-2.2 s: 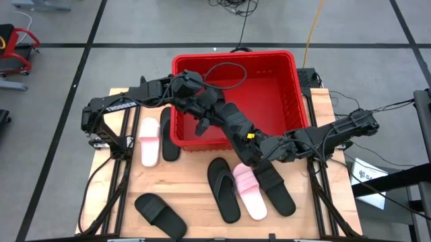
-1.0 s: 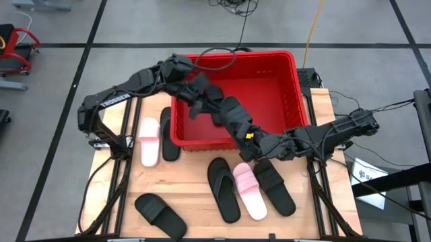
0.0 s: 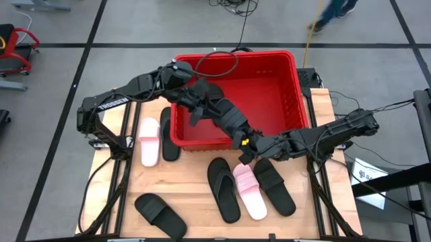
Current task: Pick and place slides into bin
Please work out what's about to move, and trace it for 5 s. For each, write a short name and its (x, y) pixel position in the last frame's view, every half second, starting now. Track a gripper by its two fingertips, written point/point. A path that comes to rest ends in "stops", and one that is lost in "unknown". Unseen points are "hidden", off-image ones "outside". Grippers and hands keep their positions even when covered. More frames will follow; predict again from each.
black slide sandal: (234, 122) (234, 122) (234, 122) (234, 122) (234, 122) (234, 122) (234, 119) (232, 110) (217, 91) (189, 91) (193, 97)
robot's left gripper: (221, 112)/(221, 117) (223, 115)/(224, 119) (225, 117)/(226, 122) (226, 119)/(227, 123) (227, 121)/(227, 121) (227, 119)/(227, 119) (226, 119)/(226, 119) (223, 108)/(223, 108) (209, 92)/(209, 92) (190, 95)/(190, 95) (194, 102)/(194, 102)
robot's right gripper: (227, 128)/(227, 128) (227, 128)/(227, 128) (227, 128)/(227, 128) (227, 128)/(227, 128) (227, 127)/(227, 128) (228, 127)/(227, 127) (230, 124)/(227, 123) (232, 121)/(231, 118) (233, 119)/(232, 116) (236, 115)/(236, 110) (237, 112)/(237, 107)

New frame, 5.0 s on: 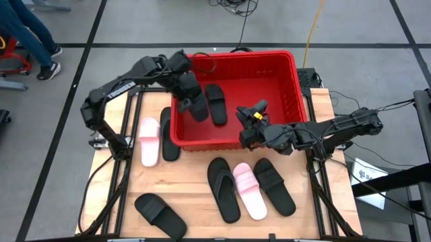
robot's left gripper: (194, 102)/(194, 102) (197, 106)/(197, 106) (197, 101)/(197, 101) (201, 102)/(201, 102) (198, 99)/(198, 99) (197, 98)/(197, 99) (196, 97)/(197, 98) (195, 93)/(196, 98) (194, 91)/(195, 96) (192, 90)/(195, 95) (189, 91)/(191, 97)
robot's right gripper: (237, 112)/(237, 107) (237, 108)/(238, 103) (237, 105)/(239, 100) (237, 105)/(239, 100) (237, 105)/(238, 100) (237, 105)/(238, 100) (237, 105)/(238, 100) (237, 105)/(238, 100) (237, 105)/(238, 100) (237, 104)/(239, 99) (253, 113)/(256, 108)

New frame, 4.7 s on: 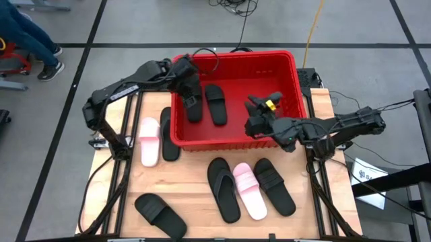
black slide sandal: (274, 187) (274, 187) (274, 187) (274, 187) (274, 187) (274, 187) (273, 186) (270, 182) (266, 178) (263, 177) (262, 177)
robot's left gripper: (191, 89)/(194, 94) (188, 97)/(191, 103) (179, 112)/(181, 119) (178, 115)/(180, 121) (178, 119)/(180, 125) stops
robot's right gripper: (246, 101)/(248, 96) (253, 126)/(256, 121) (258, 168)/(257, 162) (278, 188)/(275, 183) (278, 192)/(275, 187) (281, 187)/(277, 183) (276, 180)/(273, 175) (272, 177)/(269, 173) (267, 172)/(266, 167) (262, 168)/(261, 168) (260, 169)/(260, 169)

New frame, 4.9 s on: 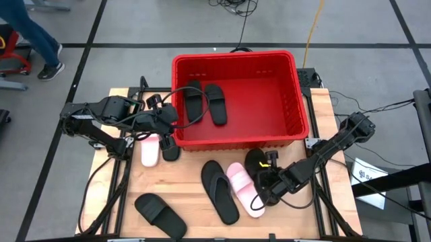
black slide sandal: (262, 177) (261, 179) (256, 186) (244, 150) (243, 110) (244, 100) (243, 102) (242, 104) (240, 106) stops
robot's right gripper: (261, 169)/(261, 168) (259, 168)/(259, 168) (252, 173)/(252, 173) (240, 142)/(240, 142) (243, 88)/(243, 88) (244, 92)/(244, 92) (244, 93)/(244, 93) (244, 94)/(244, 94) (242, 97)/(242, 97) (239, 100)/(240, 96) (239, 102)/(241, 94)

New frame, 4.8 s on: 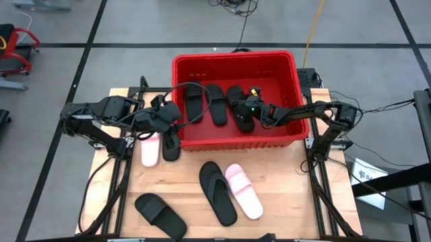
robot's left gripper: (184, 119)/(186, 126) (184, 119)/(186, 126) (183, 120)/(186, 126) (167, 139)/(171, 145) (156, 175)/(159, 180) (154, 190)/(157, 195) (152, 202)/(155, 206) (146, 203)/(149, 207) (148, 201)/(151, 206) (148, 201)/(151, 205) (152, 212)/(155, 216)
robot's right gripper: (239, 101)/(241, 95) (238, 106)/(241, 98) (240, 102)/(243, 93) (245, 108)/(249, 98) (247, 123)/(251, 111) stops

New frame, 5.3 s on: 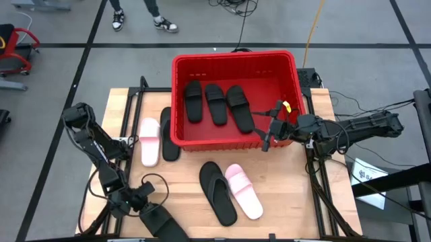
black slide sandal: (164, 225) (164, 225) (164, 225) (164, 227) (164, 228) (165, 229) (176, 223) (183, 192) (189, 159) (199, 135) (215, 126)
robot's left gripper: (155, 214)/(157, 217) (156, 213)/(157, 216) (157, 212)/(159, 215) (158, 215)/(160, 218) (159, 216)/(160, 216) (162, 219)/(162, 219) (168, 214)/(168, 214) (170, 185)/(170, 185) (172, 154)/(172, 154) (184, 131)/(184, 131) (203, 122)/(203, 122)
robot's right gripper: (247, 124)/(251, 113) (247, 124)/(251, 113) (247, 124)/(251, 112) (247, 124)/(251, 112) (248, 120)/(252, 109) (248, 120)/(252, 109) (248, 120)/(252, 109) (248, 121)/(252, 110) (247, 125)/(250, 113) (244, 128)/(247, 116) (235, 130)/(239, 119)

